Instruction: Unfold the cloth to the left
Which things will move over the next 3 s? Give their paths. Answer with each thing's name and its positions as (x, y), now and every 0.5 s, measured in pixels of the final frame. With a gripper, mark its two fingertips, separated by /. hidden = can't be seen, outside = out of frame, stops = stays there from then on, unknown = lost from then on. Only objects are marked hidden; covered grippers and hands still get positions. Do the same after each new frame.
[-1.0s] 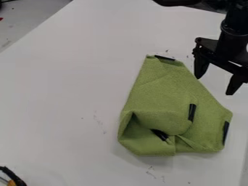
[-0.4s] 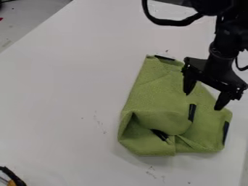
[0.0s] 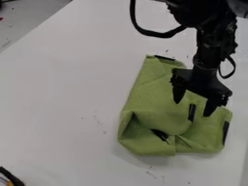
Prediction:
green cloth with black tape: (172, 111) (171, 111) (171, 111) (170, 111) (167, 110) (162, 109) (156, 108)
black robot gripper: (177, 103)/(206, 116) (179, 107)/(194, 116) (183, 112)/(187, 114) (178, 108)/(182, 110) (160, 85)/(164, 87) (129, 86)/(133, 88) (99, 87)/(102, 89)

